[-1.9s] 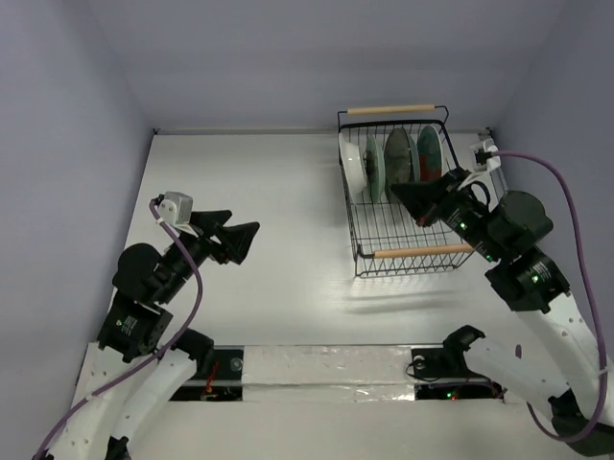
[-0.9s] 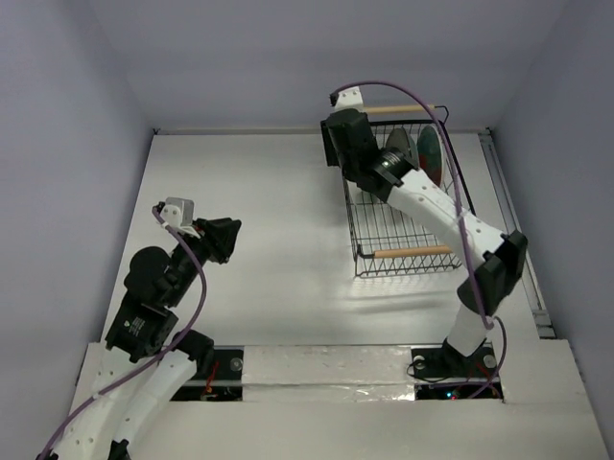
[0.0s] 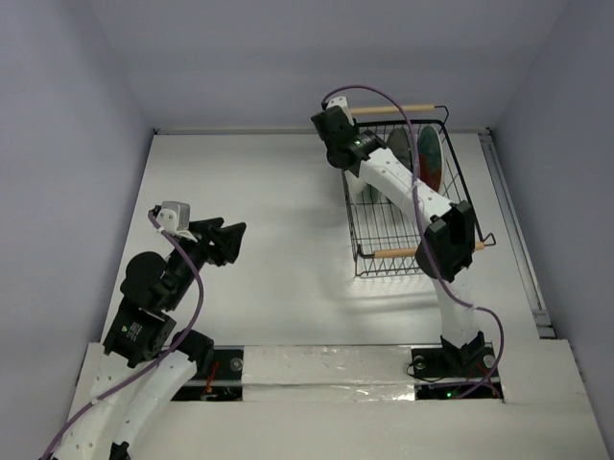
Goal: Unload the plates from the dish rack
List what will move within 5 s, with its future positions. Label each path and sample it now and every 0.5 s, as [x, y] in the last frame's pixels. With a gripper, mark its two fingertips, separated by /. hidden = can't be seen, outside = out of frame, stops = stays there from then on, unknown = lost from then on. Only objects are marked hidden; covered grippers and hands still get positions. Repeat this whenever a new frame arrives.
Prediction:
white plate with pale blue rim: [352, 165] [352, 165] [352, 165] [355, 165] [359, 165] [359, 160] [350, 148] [319, 138] [261, 171] [231, 197] [236, 203]
left gripper: [224, 218]/[246, 224] [224, 218]/[248, 224] [226, 219]/[248, 225] [226, 219]/[248, 225] [226, 219]/[248, 225] [226, 219]/[248, 225] [226, 219]/[245, 224] [224, 219]/[233, 222] [219, 217]/[225, 219] stops
right gripper: [342, 153]/[362, 149] [340, 144]/[366, 143] [329, 160]/[359, 153] [344, 155]/[362, 151] [353, 153]/[360, 152] [354, 150]/[360, 149] [351, 138]/[356, 138] [338, 130]/[342, 135] [284, 160]/[287, 166] [251, 187]/[254, 191] [257, 198]/[259, 202]

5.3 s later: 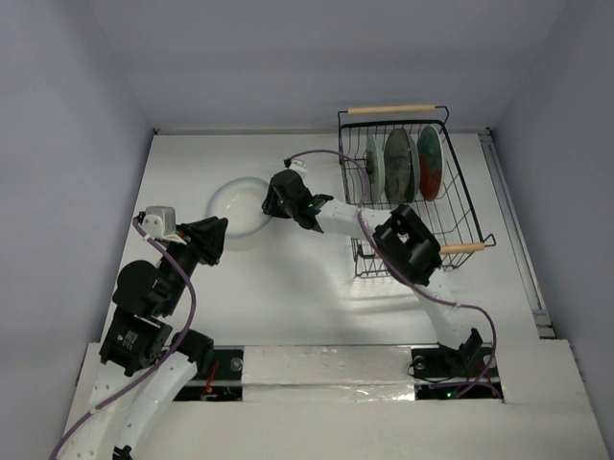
mint green plate with flower: [375, 168] [375, 168] [375, 168] [375, 168] [375, 168] [375, 168] [375, 168] [375, 168] hidden [339, 117] [278, 165]
right gripper: [262, 205]/[264, 210] [256, 203]/[265, 210] [256, 208]/[267, 214] [265, 203]/[270, 208] [304, 177]/[317, 180] [359, 162]/[383, 160] [364, 159]/[382, 155] [369, 155]/[377, 153] [376, 142]/[382, 141] [369, 122]/[373, 125] [301, 160]/[305, 164]

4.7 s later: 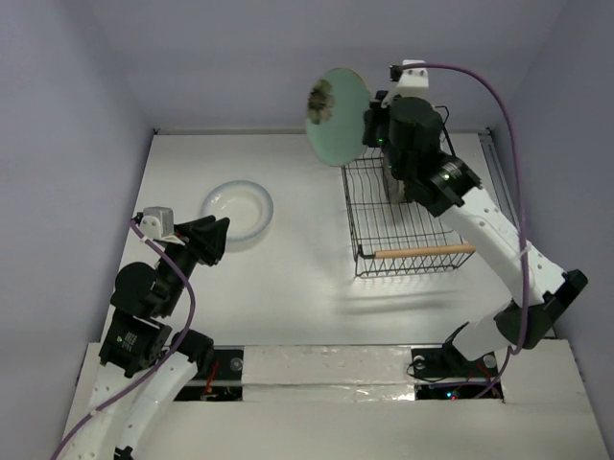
mint green plate with flower: [339, 117] [248, 189] [244, 206] stops
grey plate with reindeer pattern: [398, 166] [398, 166] [398, 166] [398, 166] [398, 166] [398, 166] [398, 166] [398, 166] [399, 165] [401, 159] [404, 142]
right gripper: [364, 116]/[366, 122] [271, 181]/[274, 185] [266, 199]/[270, 202] [259, 204]/[272, 211] [264, 198]/[280, 205] [328, 175]/[334, 188] [387, 186]/[407, 186] [394, 183]/[406, 183] [393, 177]/[399, 177] [395, 171]/[401, 171] [402, 161]/[407, 162]

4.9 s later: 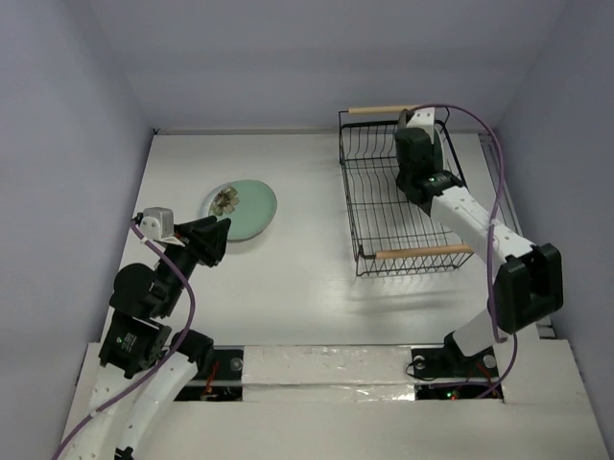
grey plate with reindeer pattern: [406, 148] [399, 118] [316, 163] [257, 194] [247, 201] [239, 207] stops
white plate with dark floral border: hidden [399, 167] [399, 167] [399, 167] [399, 167] [399, 167] [399, 167] [399, 167] [399, 167] [399, 165] [405, 147]
right gripper: [400, 162]/[406, 162] [410, 158]/[413, 162] [331, 184]/[335, 188] [275, 202]/[280, 207] [261, 208]/[271, 214] [250, 213]/[266, 221] [279, 200]/[291, 212] [321, 182]/[332, 194] [378, 161]/[411, 149] [389, 150]/[397, 148] [396, 137]/[403, 134]

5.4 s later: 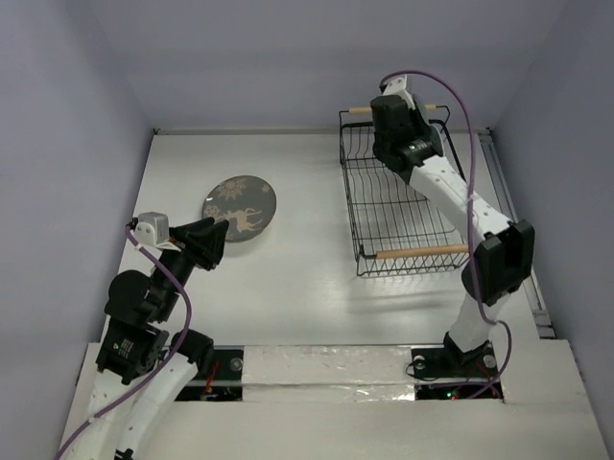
white plate with dark floral border: [411, 132] hidden [258, 188] [249, 195] [243, 202] [240, 205] stops
right gripper: [402, 125]/[409, 123] [341, 156]/[346, 157] [278, 185]/[282, 189] [271, 193]/[275, 197] [258, 200]/[274, 206] [285, 193]/[316, 199] [362, 174]/[402, 174] [416, 160]/[456, 157] [425, 156]/[445, 153] [435, 148]/[441, 147] [399, 152]/[405, 152]

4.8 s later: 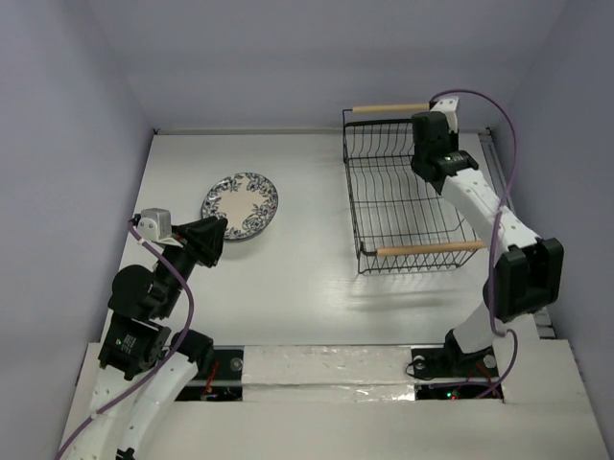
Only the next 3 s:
red and teal plate: hidden [294, 159] [272, 177] [247, 193] [235, 199] stops
right gripper: [440, 144]/[447, 143] [353, 161]/[357, 163] [294, 184]/[299, 187] [269, 198]/[274, 201] [251, 201]/[268, 208] [260, 194]/[283, 199] [313, 186]/[319, 202]

